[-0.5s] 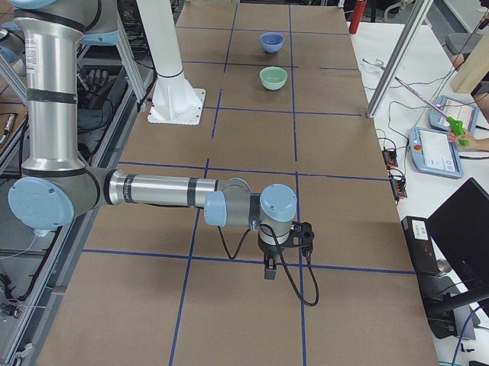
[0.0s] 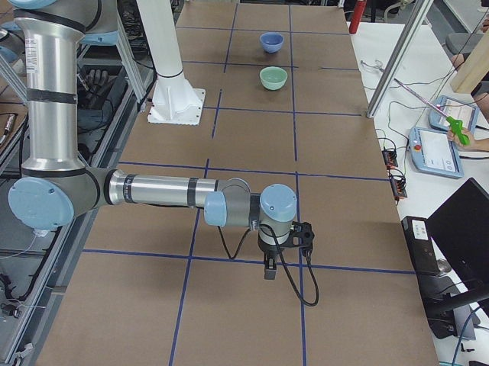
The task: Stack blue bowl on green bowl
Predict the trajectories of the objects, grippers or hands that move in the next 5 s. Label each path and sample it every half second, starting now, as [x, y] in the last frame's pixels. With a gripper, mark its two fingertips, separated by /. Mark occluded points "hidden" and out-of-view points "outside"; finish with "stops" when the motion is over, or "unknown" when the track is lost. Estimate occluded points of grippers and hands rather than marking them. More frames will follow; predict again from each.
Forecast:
blue bowl: [271, 42] [271, 42] [271, 42] [271, 42] [271, 42] [269, 40] [266, 38] [269, 31] [273, 24] [274, 30] [273, 51]
right gripper: outside outside [276, 12]/[276, 8] [273, 24]/[273, 20] [269, 38]/[269, 34] [268, 37]/[268, 34] [267, 34]/[267, 33] [269, 27]/[269, 25] [272, 19]/[272, 18] [272, 26]/[272, 24] [272, 46]/[272, 45]

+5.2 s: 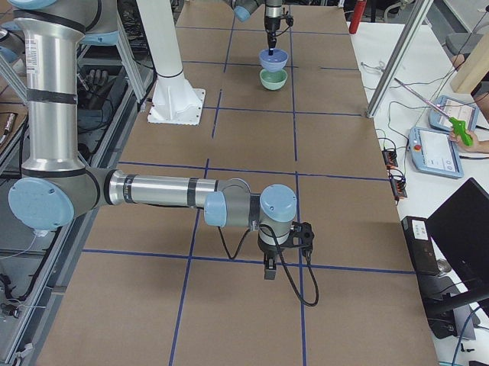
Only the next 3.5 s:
blue bowl: [273, 59] [273, 65] [273, 70] [274, 74] stops
right gripper: [271, 55]/[271, 53] [273, 56]/[273, 53] [274, 57]/[274, 53] [279, 51]/[279, 46] [293, 27]/[293, 23] outside outside outside

